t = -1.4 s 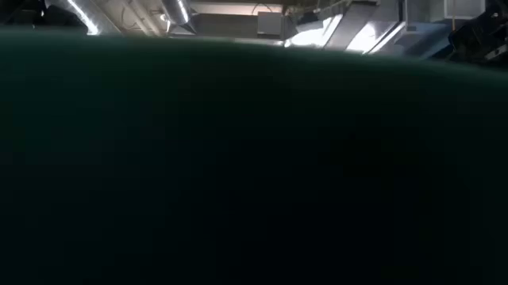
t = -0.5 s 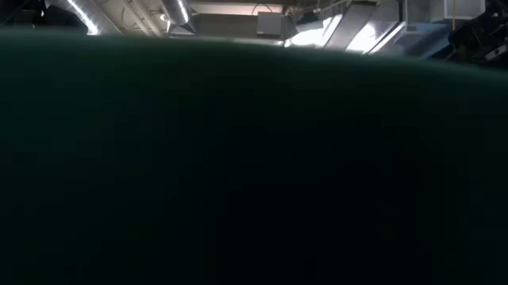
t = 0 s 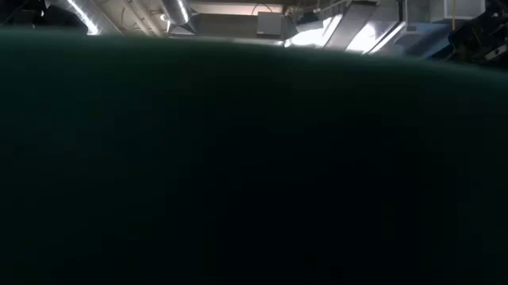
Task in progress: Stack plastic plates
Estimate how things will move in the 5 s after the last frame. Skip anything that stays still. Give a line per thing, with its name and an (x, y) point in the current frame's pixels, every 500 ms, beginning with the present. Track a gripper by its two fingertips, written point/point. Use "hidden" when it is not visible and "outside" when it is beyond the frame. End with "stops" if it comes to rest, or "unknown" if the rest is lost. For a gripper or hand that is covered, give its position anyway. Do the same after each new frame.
opaque teal plate: (248, 163) (248, 162) (248, 162) (248, 161) (248, 160) (248, 159) (248, 158) (248, 158) (249, 175) (272, 161) (373, 87)
robot's left gripper: (128, 69)/(128, 69) (132, 50)/(132, 50) (135, 26)/(135, 26) (165, 18)/(165, 18) (208, 18)/(206, 14) (232, 83)/(227, 69) (251, 146)/(246, 136) (249, 170)/(243, 162) (255, 178)/(252, 176) (285, 144)/(285, 143) (328, 89)/(329, 88)
robot's right gripper: (405, 70)/(405, 71) (404, 70)/(404, 71) (405, 41)/(405, 42) (399, 23)/(399, 24) outside outside outside outside outside outside outside

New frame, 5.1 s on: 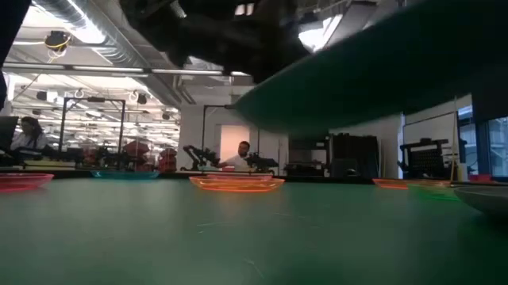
opaque teal plate: (397, 70) (431, 106) (464, 142) (486, 172) (486, 172) (486, 172) (486, 172) (486, 172) (486, 172) (486, 172) hidden
opaque pink plate: hidden hidden hidden hidden hidden hidden hidden hidden (198, 46) (362, 73) (460, 98)
robot's left gripper: (344, 79)/(344, 78) (454, 102)/(456, 101) (470, 126)/(484, 118) (379, 127)/(385, 120) (157, 82)/(133, 64) outside outside outside (214, 72)/(214, 71) (327, 73)/(327, 72) (470, 66)/(472, 65)

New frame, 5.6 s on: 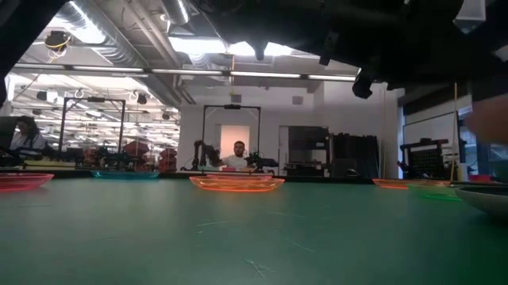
translucent green plate: (448, 192) (448, 192) (448, 192) (448, 192) (448, 192) (434, 184) (420, 177) hidden hidden hidden hidden
robot's left gripper: (489, 64)/(499, 58) (434, 100)/(444, 96) (246, 59)/(241, 51) (211, 67)/(207, 60) (211, 68)/(207, 60) (211, 68)/(207, 60) (213, 69)/(209, 62) (213, 69)/(209, 62) (214, 69)/(210, 62) (215, 70)/(212, 63) (214, 74)/(210, 67)
robot's right gripper: outside outside outside (399, 95)/(398, 98) (414, 173)/(414, 165) (434, 194)/(433, 185) (429, 183)/(429, 182) (457, 92)/(457, 92) outside outside (414, 28)/(401, 38)

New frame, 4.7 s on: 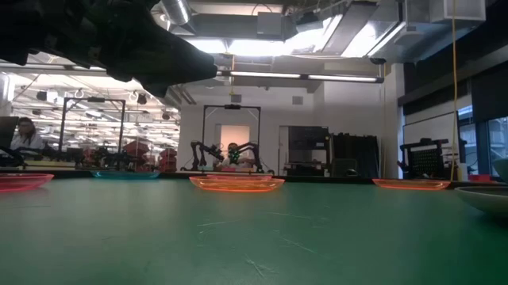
translucent orange plate: (237, 184) (237, 184) (237, 184) (236, 178) (236, 170) (233, 184) (233, 184) (243, 173) (282, 133) (378, 64) (479, 54)
robot's left gripper: (215, 70)/(211, 63) (213, 77)/(209, 71) (213, 77)/(210, 71) (212, 82)/(208, 76) stops
robot's right gripper: outside (345, 46)/(342, 46) (288, 122)/(290, 119) (257, 154)/(258, 149) (250, 183)/(251, 178) (243, 158)/(245, 155) (245, 186)/(247, 180) (248, 184)/(248, 182) (281, 97)/(281, 97) outside outside

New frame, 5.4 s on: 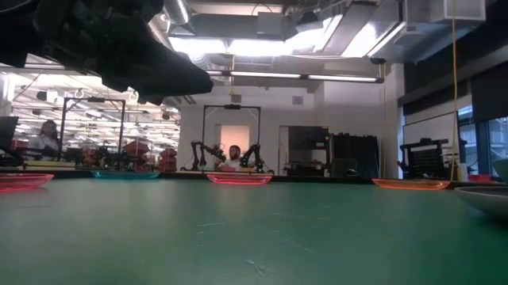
translucent orange plate: (411, 184) (411, 184) (411, 184) (411, 184) (411, 184) (411, 184) (411, 183) (418, 168) (439, 132) (465, 89) hidden
robot's right gripper: outside outside (411, 80)/(409, 79) (402, 121)/(406, 113) (400, 170)/(407, 162) (392, 178)/(400, 173) (395, 182)/(398, 181) (397, 165)/(397, 165) (416, 110)/(416, 110) outside outside

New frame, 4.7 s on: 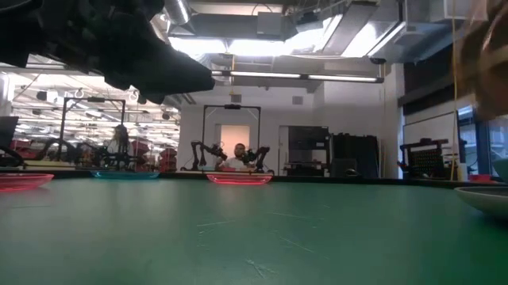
translucent orange plate: (484, 62) hidden (498, 120) hidden hidden hidden hidden hidden hidden hidden hidden
translucent pink plate: (19, 182) (19, 182) (19, 182) (19, 182) (19, 182) (19, 182) (19, 182) (13, 172) (33, 169) (54, 166) (75, 163)
robot's left gripper: (212, 83)/(209, 77) (213, 81)/(210, 75) (213, 81)/(209, 75) (212, 80)/(208, 73) (161, 103)/(154, 96) (95, 106)/(88, 99) outside outside outside outside (40, 156)/(40, 156)
robot's right gripper: outside outside outside outside outside (384, 24)/(374, 36) (387, 25)/(376, 37) (387, 25)/(376, 37) (387, 25)/(376, 37) (387, 25)/(376, 37) (387, 23)/(373, 31)

